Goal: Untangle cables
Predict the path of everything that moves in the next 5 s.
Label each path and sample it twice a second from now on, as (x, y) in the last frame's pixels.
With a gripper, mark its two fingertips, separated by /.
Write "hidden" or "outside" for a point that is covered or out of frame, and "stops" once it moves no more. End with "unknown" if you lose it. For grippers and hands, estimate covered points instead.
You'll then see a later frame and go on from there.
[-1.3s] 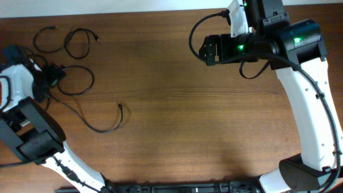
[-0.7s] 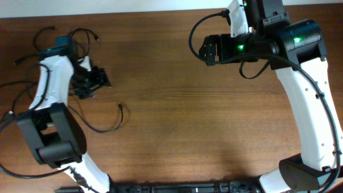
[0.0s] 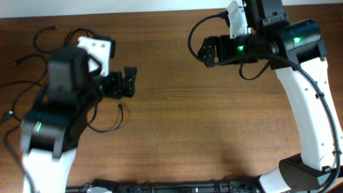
left gripper: (96, 59)/(136, 68) (94, 100)/(134, 108) (95, 100)/(134, 107) (95, 100)/(135, 107) (95, 100)/(135, 107) (95, 100)/(135, 107) (95, 101)/(135, 108) (95, 101)/(135, 108) (95, 101)/(135, 108) (95, 101)/(135, 108) (91, 105)/(131, 112)
right gripper: (198, 54)/(227, 43) (214, 82)/(246, 70) (236, 126)/(273, 114) (237, 121)/(273, 110) (244, 107)/(278, 103) (246, 104)/(278, 102) stops

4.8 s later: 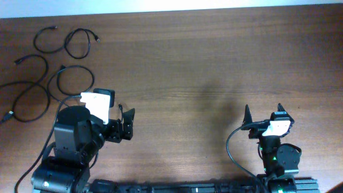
left gripper: (95, 101)/(135, 108) (85, 114)/(124, 120) (96, 103)/(129, 110) (97, 109)/(128, 112) (93, 111)/(124, 111) stops

